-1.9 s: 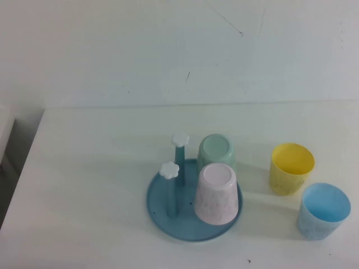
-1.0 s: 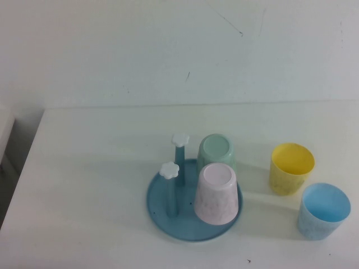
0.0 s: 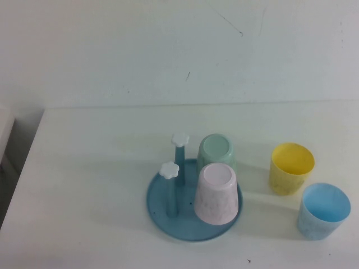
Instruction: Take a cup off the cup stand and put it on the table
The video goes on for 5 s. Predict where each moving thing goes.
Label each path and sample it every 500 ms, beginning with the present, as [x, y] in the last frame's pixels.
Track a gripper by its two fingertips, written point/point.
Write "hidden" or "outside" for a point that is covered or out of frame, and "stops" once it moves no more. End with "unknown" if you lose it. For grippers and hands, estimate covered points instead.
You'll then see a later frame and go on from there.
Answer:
robot's left gripper: outside outside outside outside [12, 195]/[12, 195] [42, 192]/[42, 192] [48, 191]/[48, 191] stops
robot's right gripper: outside outside outside outside outside [303, 180]/[303, 180] [251, 187]/[263, 171] [212, 186]/[238, 166] [203, 201]/[227, 183] [204, 203]/[224, 185] [206, 205]/[225, 188]

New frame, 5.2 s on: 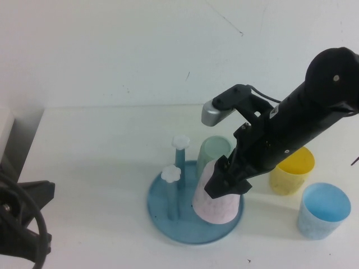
pink cup: [217, 192] [211, 150] [205, 108] [221, 167] [217, 179] [193, 171] [175, 174] [167, 177] [91, 157] [107, 165] [112, 171]
robot's left gripper: [48, 190]/[48, 190] [60, 184]/[60, 184] [94, 162]/[94, 162] [128, 189]/[145, 178] [150, 191]/[163, 176] [154, 185]/[162, 178] [156, 180]/[158, 179] [155, 181]/[155, 181] [92, 159]/[93, 159] [113, 158]/[113, 158] [132, 183]/[133, 183]
robot's right gripper: [210, 200]/[228, 181] [224, 171]/[242, 147] [210, 113]/[234, 96] [246, 186]/[264, 175] [239, 184]/[249, 171] [206, 166]/[214, 157] [194, 167]/[203, 159] [206, 137]/[215, 132] [236, 197]/[236, 196] outside outside

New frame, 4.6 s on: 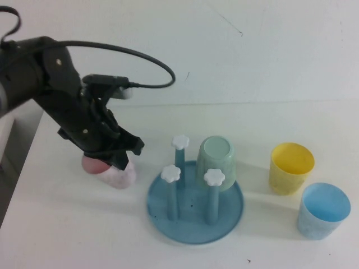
pink cup: [110, 167] [113, 172] [116, 177] stops
robot's left gripper: [121, 165]/[122, 165] [128, 183]/[132, 184] [106, 142]/[117, 146] [44, 72]/[45, 72] [31, 135]/[31, 135] [31, 159]/[31, 159] outside outside outside stops

